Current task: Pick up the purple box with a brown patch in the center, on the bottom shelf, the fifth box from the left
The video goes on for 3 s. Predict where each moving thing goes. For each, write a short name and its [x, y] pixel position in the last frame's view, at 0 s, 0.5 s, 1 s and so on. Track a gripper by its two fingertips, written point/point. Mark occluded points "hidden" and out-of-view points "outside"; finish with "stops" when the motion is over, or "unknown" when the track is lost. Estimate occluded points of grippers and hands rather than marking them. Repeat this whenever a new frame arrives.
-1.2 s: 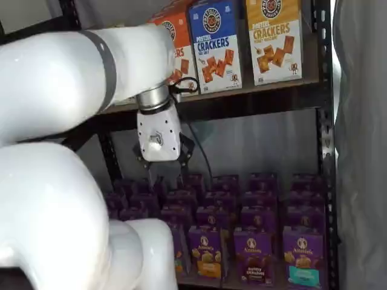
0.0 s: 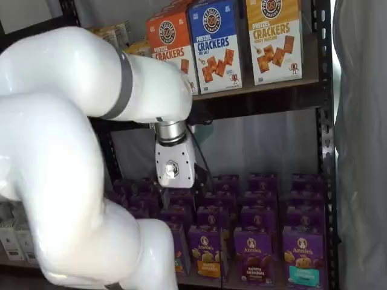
gripper: [169, 203]/[197, 204] [177, 223]/[204, 225] [190, 239]/[217, 241] [201, 246]/[227, 248] [205, 249]/[230, 251] [213, 247]/[236, 249] [226, 242]/[248, 242]

